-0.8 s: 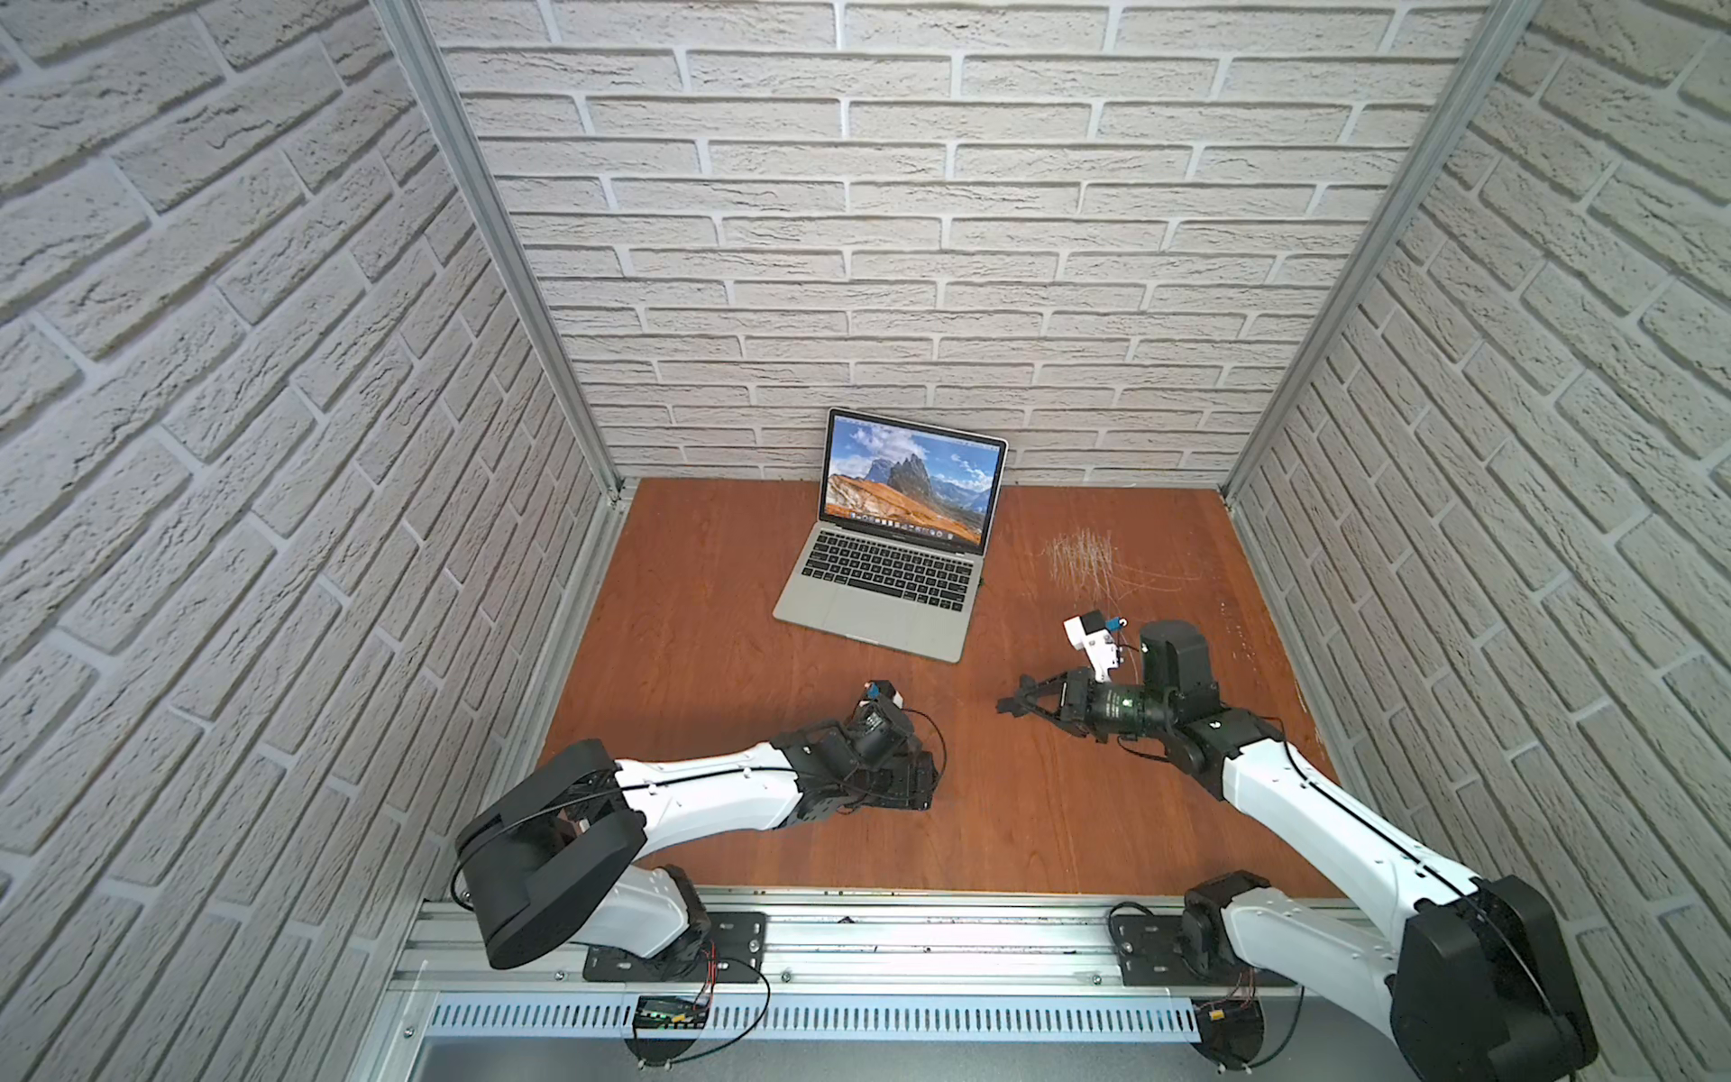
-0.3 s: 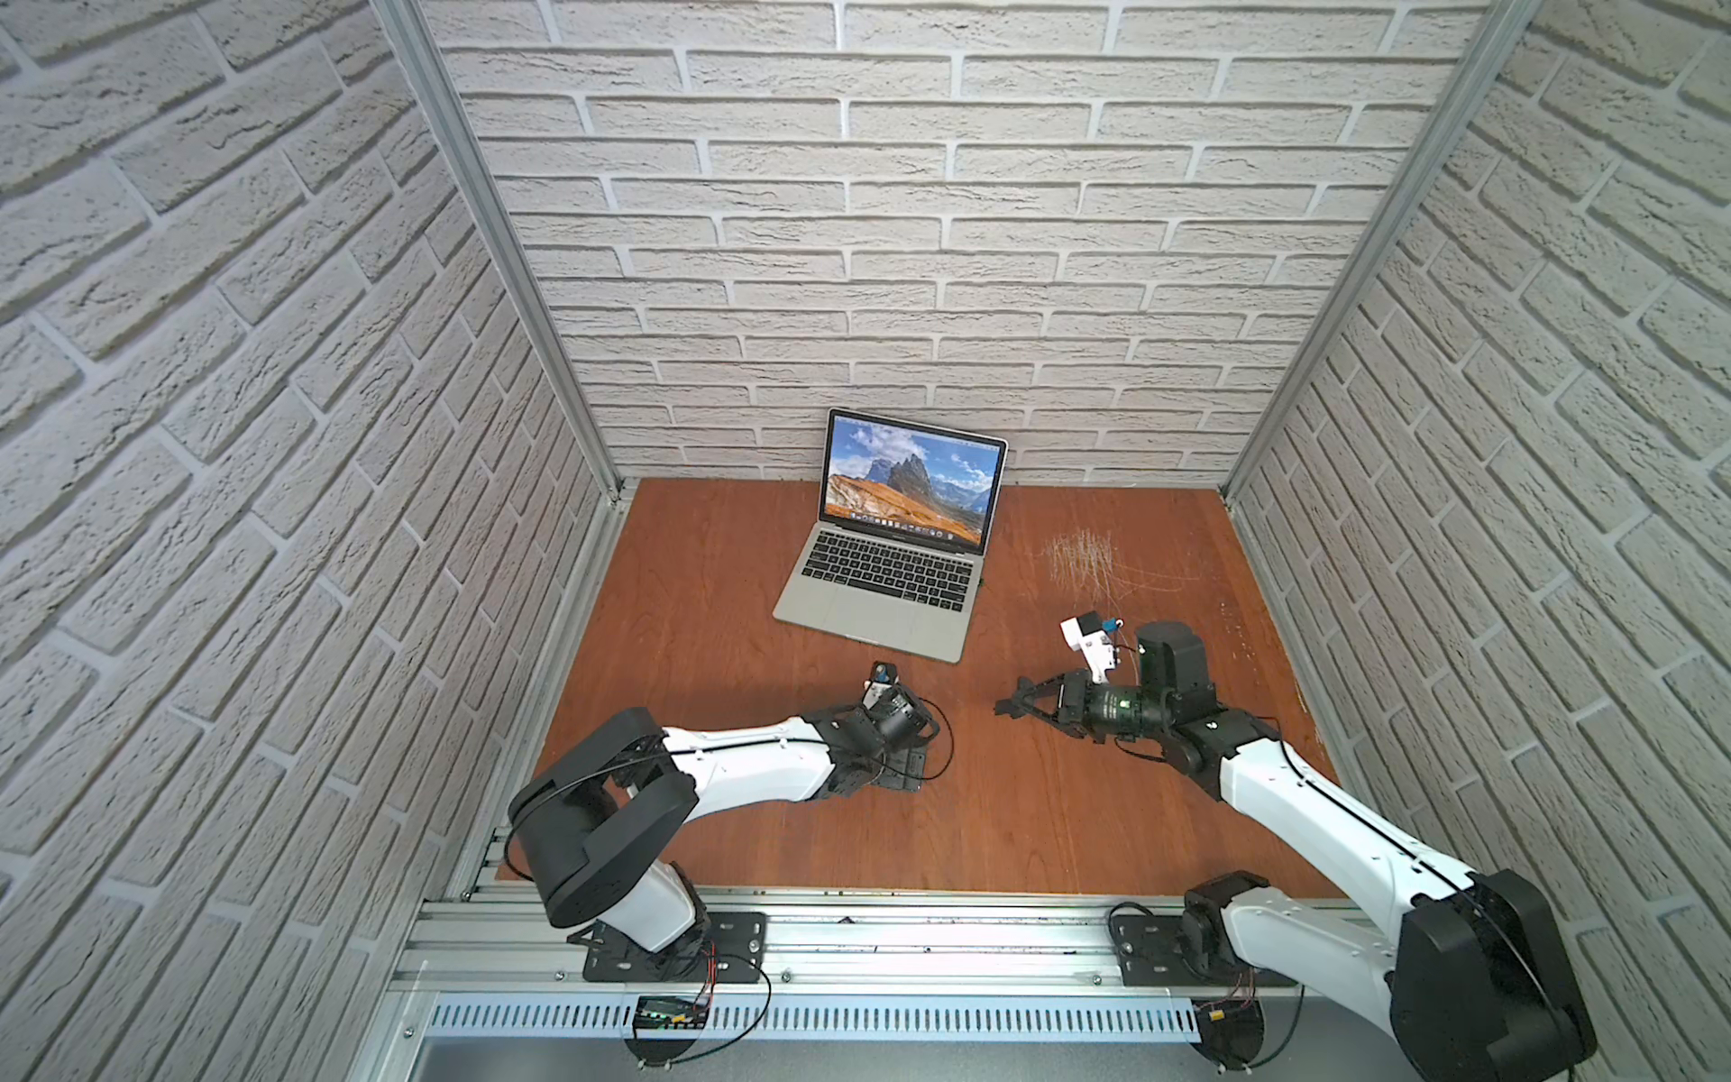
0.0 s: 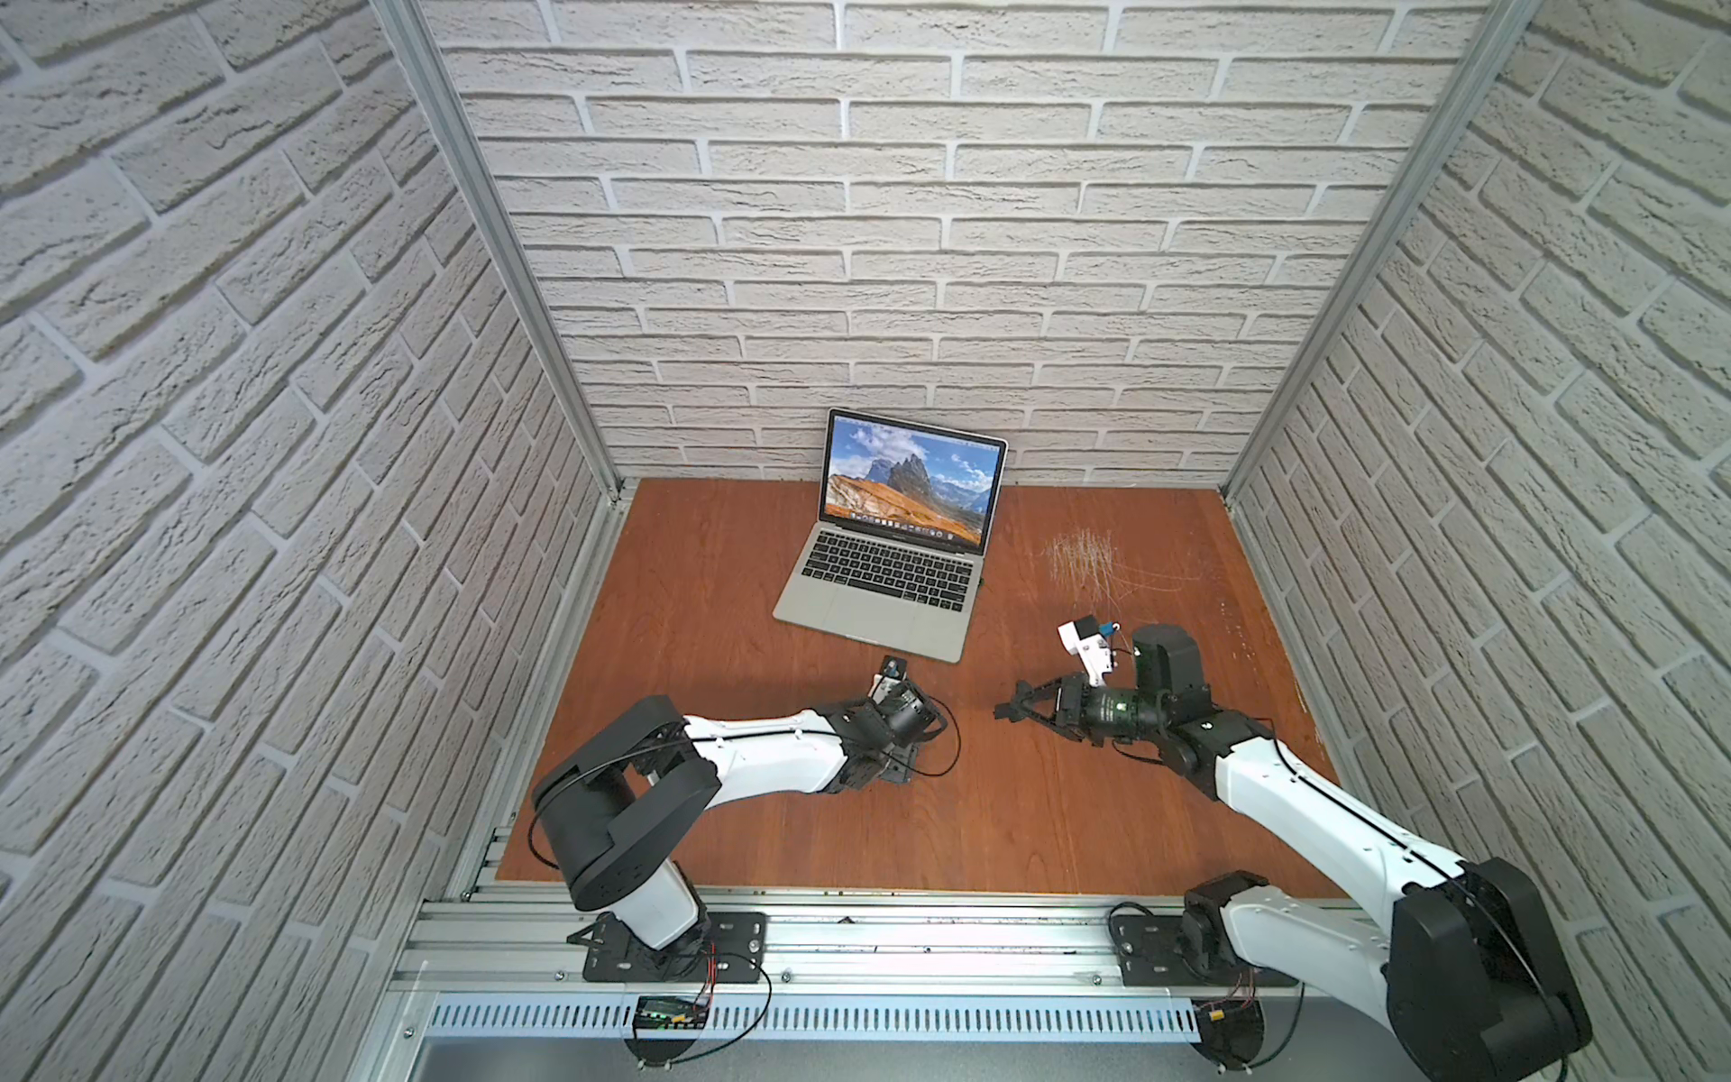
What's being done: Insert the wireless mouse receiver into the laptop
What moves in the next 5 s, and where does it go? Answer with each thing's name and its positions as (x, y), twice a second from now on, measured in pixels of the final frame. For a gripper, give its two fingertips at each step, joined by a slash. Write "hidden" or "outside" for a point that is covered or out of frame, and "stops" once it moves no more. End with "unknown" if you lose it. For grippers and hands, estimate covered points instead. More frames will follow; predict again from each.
black wireless mouse: hidden hidden (949, 768) (949, 768) (949, 768) (949, 768) (949, 758) (945, 705) (956, 695) (971, 687) (987, 695)
robot's left gripper: (858, 731)/(902, 743) (905, 746)/(931, 776) (931, 760)/(950, 796) (931, 760)/(949, 796) (931, 760)/(949, 797) (932, 760)/(949, 797) (932, 761)/(949, 797) (925, 721)/(948, 743) (960, 704)/(970, 717) (935, 683)/(964, 707) (813, 660)/(870, 675)
robot's right gripper: (1012, 703)/(1014, 704) (983, 732)/(985, 732) (965, 758)/(967, 758) (960, 763)/(962, 763) (965, 754)/(976, 754) (981, 746)/(990, 745) (969, 760)/(973, 760) (970, 713)/(995, 712) (956, 683)/(959, 669) (951, 678)/(962, 669) (987, 689)/(1017, 666)

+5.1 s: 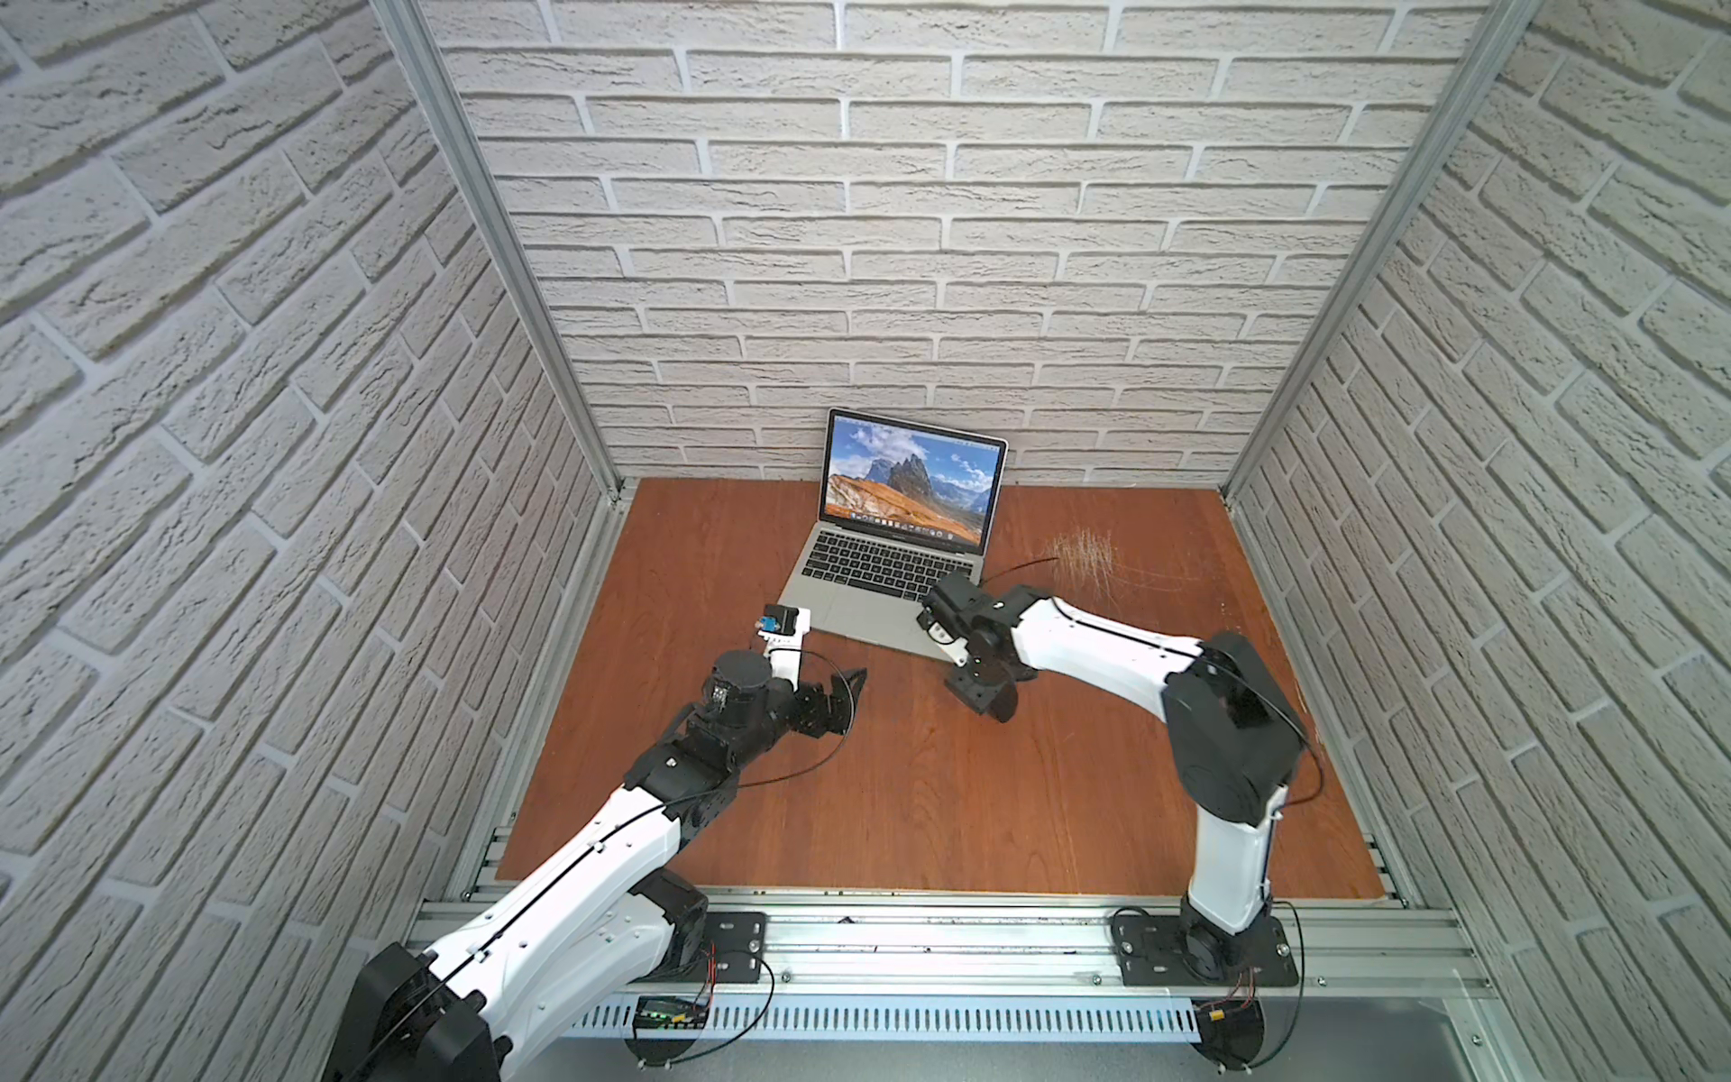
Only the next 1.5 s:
black wireless mouse: (990, 698) (944, 709) stops
robot's left gripper: (802, 659)/(861, 672) (731, 647)/(796, 643) (676, 647)/(740, 641) (669, 638)/(730, 629)
robot's right gripper: (972, 694)/(996, 666) (937, 736)/(968, 681) (1109, 645)/(1178, 645) (1105, 660)/(1166, 662)

